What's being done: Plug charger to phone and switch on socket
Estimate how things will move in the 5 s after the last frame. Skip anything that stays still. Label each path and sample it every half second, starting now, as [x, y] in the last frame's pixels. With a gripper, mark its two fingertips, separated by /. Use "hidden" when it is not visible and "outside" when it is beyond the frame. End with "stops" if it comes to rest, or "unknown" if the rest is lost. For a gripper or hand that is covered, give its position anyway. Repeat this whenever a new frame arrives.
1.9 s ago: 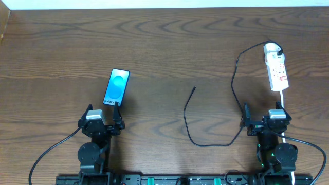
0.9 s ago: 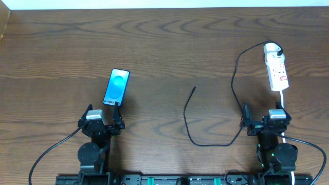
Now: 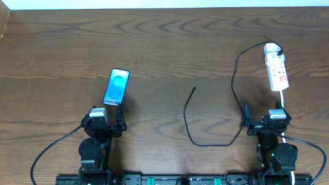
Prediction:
robot's left gripper: [96, 106]/[119, 105] [92, 95]/[116, 94] [93, 80]/[117, 78] [96, 72]/[119, 70] [97, 75]/[120, 73] [98, 76]/[123, 74] [103, 85]/[126, 83] [105, 85]/[128, 85] stops

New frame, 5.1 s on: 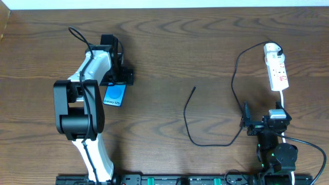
robot's left gripper: [107, 84]/[129, 84] [108, 85]/[129, 85] [108, 85]/[129, 87] [108, 85]/[130, 87] [108, 85]/[129, 88] [109, 86]/[129, 88] [110, 86]/[128, 88] [109, 87]/[129, 89] [108, 89]/[129, 92] [110, 90]/[127, 93] [111, 89]/[126, 92]

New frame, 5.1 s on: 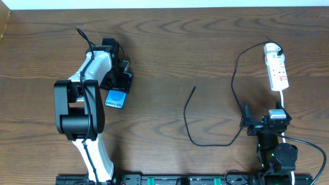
blue-screen Galaxy phone: [119, 90] [119, 90] [117, 86] [122, 80] [148, 64] [158, 61] stops
robot's left gripper: [111, 89]/[126, 92] [111, 89]/[126, 92] [109, 85]/[125, 88] [111, 79]/[127, 82] [146, 66]/[156, 60] [157, 68]/[160, 51] stops

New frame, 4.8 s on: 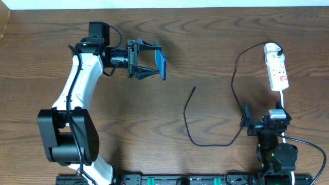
blue-screen Galaxy phone: [160, 61] [160, 61] [160, 61] [160, 61] [160, 61] [160, 61] [160, 61] [160, 62] [164, 63] [167, 64] [167, 63]
robot's left gripper: [159, 68]/[160, 49] [159, 68]/[160, 49] [159, 68]/[160, 49] [159, 69]/[160, 49] [160, 69]/[160, 48] [160, 69]/[160, 48] [159, 69]/[160, 49] [157, 69]/[160, 51] [164, 72]/[169, 56] stops

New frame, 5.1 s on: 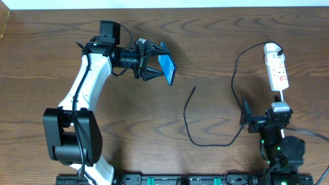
blue-screen Galaxy phone: [167, 63] [167, 62] [166, 60] [165, 57] [178, 60] [184, 60] [198, 62] [203, 66] [206, 69] [208, 72] [210, 78]
robot's left gripper: [164, 70]/[169, 53] [164, 70]/[169, 53] [162, 68]/[168, 52] [164, 64]/[170, 48] [175, 66]/[183, 51] [181, 64]/[189, 49] [196, 73]/[205, 56] [201, 76]/[210, 59] [204, 79]/[213, 62] [205, 79]/[214, 63] [208, 78]/[216, 65]
robot's right gripper: [244, 99]/[273, 96] [224, 82]/[248, 71] [210, 91]/[221, 73] [214, 79]/[228, 71] [208, 77]/[223, 72] [204, 77]/[220, 73] [196, 79]/[214, 76] [201, 77]/[214, 75] [203, 77]/[213, 75] [205, 76]/[211, 75] [210, 76]/[210, 76]

